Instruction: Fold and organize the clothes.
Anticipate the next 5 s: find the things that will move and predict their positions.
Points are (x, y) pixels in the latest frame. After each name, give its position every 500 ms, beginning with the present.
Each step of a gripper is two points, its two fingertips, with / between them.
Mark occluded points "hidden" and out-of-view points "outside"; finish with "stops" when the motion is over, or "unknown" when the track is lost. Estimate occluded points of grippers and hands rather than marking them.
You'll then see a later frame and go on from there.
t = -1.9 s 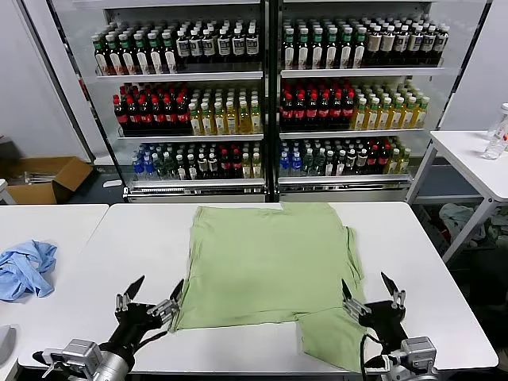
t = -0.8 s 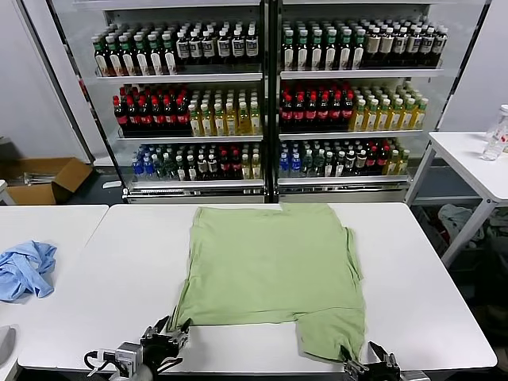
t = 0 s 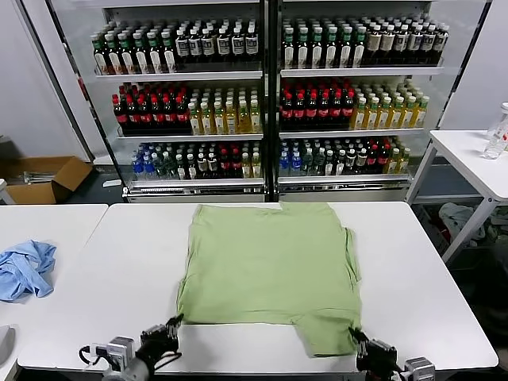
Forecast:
light green T-shirt: (273, 269) (271, 256) (271, 257) (271, 257) (271, 257) (271, 255) (271, 247) (271, 243) (271, 243) (271, 243) (267, 243)
robot's left gripper: (181, 310)/(182, 310) (177, 281)/(178, 281) (184, 261)/(185, 261) (187, 263)/(188, 263) (189, 266)/(190, 266) (188, 264)/(190, 264) (189, 256)/(190, 256) (192, 247)/(197, 248) (182, 253)/(204, 255) (178, 269)/(201, 271) (184, 275)/(190, 275)
robot's right gripper: (353, 311)/(351, 311) (356, 265)/(353, 265) (349, 257)/(344, 258) (352, 305)/(329, 310) (349, 306)/(331, 310) (347, 293)/(344, 294) (351, 265)/(349, 266) (350, 255)/(339, 258) (365, 251)/(336, 259) (362, 272)/(338, 276) (351, 278)/(343, 280)

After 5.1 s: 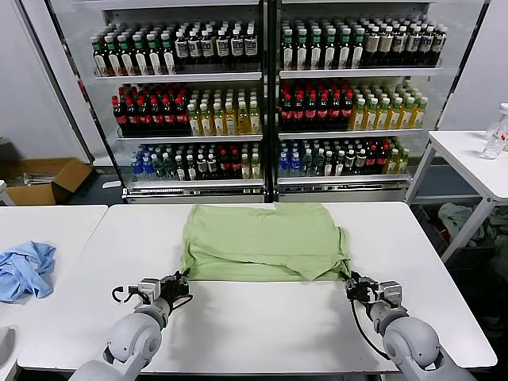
light green T-shirt: (266, 243) (269, 256) (271, 280) (271, 287) (271, 287) (271, 287) (269, 285) (269, 283) (269, 284) (269, 293) (268, 300)
robot's left gripper: (185, 275)/(189, 276) (186, 291)/(188, 292) (179, 316)/(182, 316) (159, 288)/(181, 290) (171, 254)/(200, 255) (173, 241)/(199, 242) (179, 245)/(191, 245) (189, 247)/(190, 247) (185, 239)/(186, 239) (184, 252)/(185, 252) (189, 273)/(195, 273)
robot's right gripper: (350, 279)/(345, 280) (358, 296)/(356, 297) (373, 311)/(363, 314) (381, 263)/(351, 271) (354, 227)/(327, 231) (332, 226)/(307, 229) (318, 232)/(306, 234) (314, 231)/(312, 231) (325, 223)/(323, 223) (338, 245)/(336, 246) (352, 277)/(344, 278)

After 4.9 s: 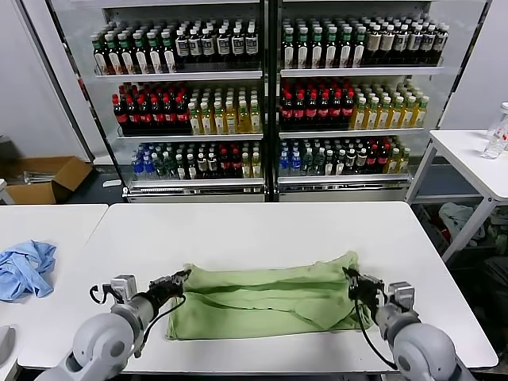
light green T-shirt: (268, 300) (268, 300) (267, 301) (242, 294) (198, 283) (214, 282) (218, 286) (217, 287) (218, 287) (223, 287) (193, 281)
robot's left gripper: (189, 271)/(192, 271) (179, 282)/(200, 283) (180, 291)/(196, 291) (161, 280)/(163, 280) (113, 242)/(115, 241) (197, 247)/(198, 246) (235, 254)/(246, 251) (179, 259)/(206, 254) (168, 276)/(194, 269) (187, 282)/(201, 276) (190, 271)/(191, 270)
robot's right gripper: (348, 274)/(343, 275) (362, 284)/(338, 288) (370, 282)/(338, 288) (375, 273)/(342, 278) (373, 268)/(340, 274) (369, 267)/(337, 273) (366, 265)/(334, 272) (364, 263)/(332, 269) (366, 260)/(334, 266) (367, 260)/(335, 267) (370, 261)/(338, 267)

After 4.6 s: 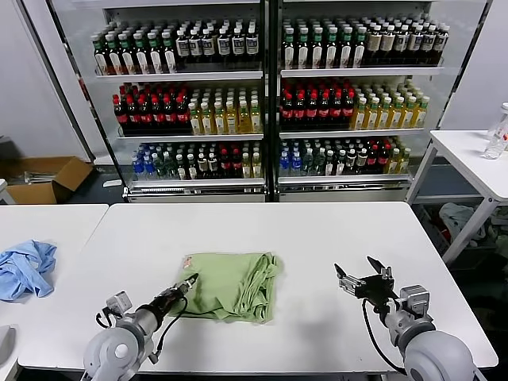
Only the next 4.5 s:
light green T-shirt: (225, 287) (185, 279) (145, 272) (140, 260) (200, 259) (240, 263) (246, 264) (256, 262) (266, 261) (272, 260)
robot's left gripper: (188, 281)/(200, 275) (188, 269)/(189, 268) (125, 253)/(126, 252) (130, 232)/(131, 231) (248, 245)/(249, 244) (282, 235)/(294, 235) (210, 233)/(239, 231) (164, 248)/(195, 243) (156, 251)/(189, 246) (151, 248)/(185, 243)
robot's right gripper: (367, 260)/(335, 267) (371, 261)/(339, 267) (372, 258)/(339, 264) (370, 256)/(336, 263) (372, 250)/(338, 257) (375, 244)/(342, 250) (335, 251)/(306, 255) (292, 264)/(275, 267) (293, 265)/(291, 265) (324, 252)/(317, 253)

